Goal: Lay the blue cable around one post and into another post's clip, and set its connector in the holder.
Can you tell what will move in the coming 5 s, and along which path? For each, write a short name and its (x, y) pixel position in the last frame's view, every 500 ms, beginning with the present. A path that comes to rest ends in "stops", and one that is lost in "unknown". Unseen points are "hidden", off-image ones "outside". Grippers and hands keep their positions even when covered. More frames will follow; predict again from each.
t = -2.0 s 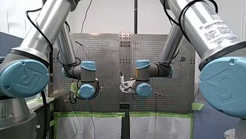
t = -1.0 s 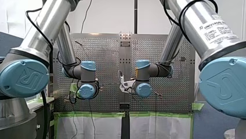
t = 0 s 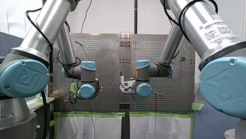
robot's left gripper: (97, 85) (97, 85) (97, 85) (97, 85) (97, 85) (97, 85) (97, 85) (97, 85) (97, 85) (98, 90) (98, 90)
robot's right gripper: (133, 82) (133, 82) (133, 82) (133, 82) (133, 82) (133, 82) (133, 82) (133, 82) (133, 82) (133, 82) (131, 87)

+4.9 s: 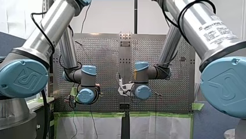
blue cable: (98, 91) (98, 91) (96, 89) (94, 84) (93, 77) (93, 71) (89, 66) (85, 63) (82, 62) (78, 61) (74, 59)
robot's left gripper: (98, 90) (98, 90) (96, 90) (98, 83) (98, 73) (99, 55) (93, 46) (89, 45) (85, 47) (80, 41) (73, 36)
robot's right gripper: (132, 86) (131, 88) (129, 83) (129, 67) (131, 57) (133, 51) (129, 51) (124, 42) (117, 39) (113, 39) (111, 37)

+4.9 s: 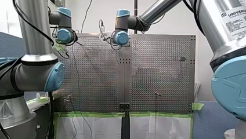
blue cable: (75, 60) (70, 57) (64, 51) (64, 49) (63, 48) (64, 48) (65, 50) (69, 49) (72, 48) (76, 44) (84, 43)
robot's left gripper: (75, 37) (69, 35) (60, 35) (59, 34) (64, 30) (65, 31) (68, 38) (71, 45) (73, 48) stops
robot's right gripper: (112, 38) (107, 37) (105, 34) (106, 30) (108, 31) (110, 33) (113, 41) (117, 51) (126, 52) (136, 58) (148, 64)

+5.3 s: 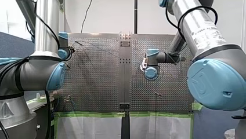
blue cable: (89, 44) (97, 50) (103, 61) (107, 64) (110, 66) (111, 69) (109, 73) (108, 76) (107, 80) (105, 83) (102, 87)
robot's right gripper: (156, 68) (174, 74) (176, 91) (181, 100) (188, 92) (190, 91) (184, 94) (177, 98) (173, 97) (168, 96) (168, 96)

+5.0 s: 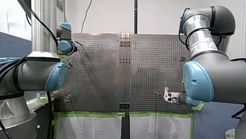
robot's left gripper: (75, 49) (69, 49) (63, 34) (68, 31) (70, 35) (70, 37) stops

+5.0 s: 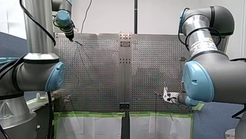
robot's left gripper: (72, 37) (78, 40) (85, 50) (92, 54) (100, 61) (108, 77) (119, 84) (135, 84) (151, 92) (157, 100) (147, 95)

